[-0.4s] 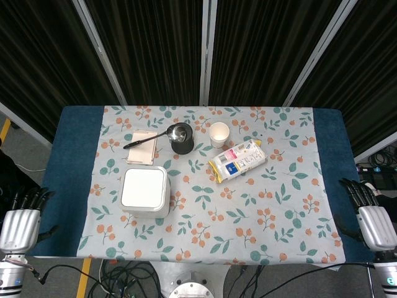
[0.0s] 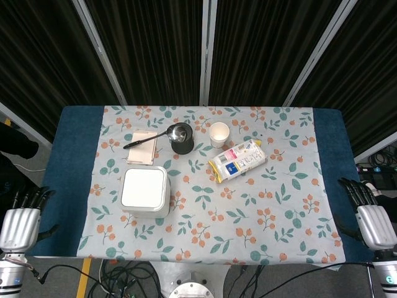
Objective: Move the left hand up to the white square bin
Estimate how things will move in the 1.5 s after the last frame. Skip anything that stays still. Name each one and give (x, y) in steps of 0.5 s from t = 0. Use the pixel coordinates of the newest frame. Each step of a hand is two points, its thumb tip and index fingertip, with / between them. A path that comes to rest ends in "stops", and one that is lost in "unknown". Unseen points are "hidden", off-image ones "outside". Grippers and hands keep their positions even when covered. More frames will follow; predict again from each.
left robot hand: (58, 225)/(55, 191) (96, 220)/(105, 188) (111, 225)/(127, 196) (121, 227)/(141, 201)

